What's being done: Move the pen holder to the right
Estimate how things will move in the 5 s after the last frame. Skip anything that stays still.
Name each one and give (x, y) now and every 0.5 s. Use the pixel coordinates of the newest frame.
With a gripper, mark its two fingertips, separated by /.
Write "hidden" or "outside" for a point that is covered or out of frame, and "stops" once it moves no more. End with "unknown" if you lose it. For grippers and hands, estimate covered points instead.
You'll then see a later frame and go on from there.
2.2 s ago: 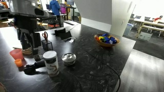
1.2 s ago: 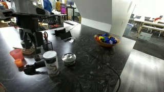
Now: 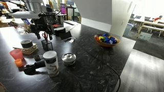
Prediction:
black mesh pen holder: (47, 46) (47, 46) (47, 46) (47, 46) (47, 46) (47, 46) (47, 46) (47, 46) (47, 46) (48, 46) (51, 45)
orange-handled scissors: (46, 40) (46, 40) (46, 40) (46, 40) (46, 40) (46, 40) (46, 40) (46, 40) (46, 40) (47, 39) (51, 38)
gripper: (51, 40)/(40, 39) (53, 38)/(42, 38) (50, 40)/(40, 41) (51, 40)/(40, 41) (53, 42)/(43, 45) (52, 41)/(43, 44) (52, 41)/(43, 44) (52, 42)/(43, 45) (50, 43)/(45, 45) (51, 43)/(45, 45) (55, 40)/(49, 42)

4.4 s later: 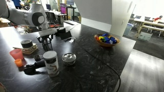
black mesh pen holder: (47, 46) (50, 45) (54, 44) (56, 44) (56, 48) (56, 50) stops
orange-handled scissors: (46, 40) (50, 39) (53, 38) (56, 38) (57, 42) (57, 44) (57, 45) stops
gripper: (50, 43)/(45, 45) (55, 41)/(49, 43) (58, 39)/(51, 40) (59, 42)/(52, 42) (57, 48)/(52, 47) (58, 50)/(52, 49) (58, 51)/(52, 51) (58, 51)/(51, 50) (58, 51)/(50, 49) (57, 46)/(49, 45) (50, 44)/(42, 43)

